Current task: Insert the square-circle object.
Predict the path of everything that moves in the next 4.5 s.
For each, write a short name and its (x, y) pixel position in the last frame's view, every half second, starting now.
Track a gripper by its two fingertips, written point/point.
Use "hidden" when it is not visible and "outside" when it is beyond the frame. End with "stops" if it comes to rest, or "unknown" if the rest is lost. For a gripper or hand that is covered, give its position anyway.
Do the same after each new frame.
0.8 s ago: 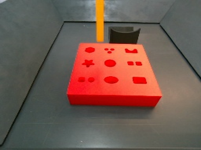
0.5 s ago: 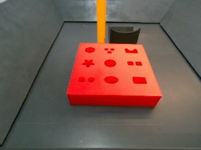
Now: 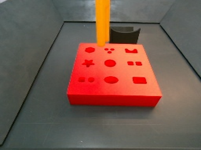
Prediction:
orange two-pronged peg: (103, 10) (106, 18) (105, 23) (102, 27) (97, 34) (92, 42) (86, 49) (84, 54) (84, 55) (85, 62)
gripper: outside outside (112, 1)/outside (106, 7)/(101, 2) (92, 20)/(95, 13) (85, 33)/(89, 26) (80, 41)/(83, 32) (81, 43)/(85, 35) (82, 43)/(85, 35) (82, 52)/(85, 43)

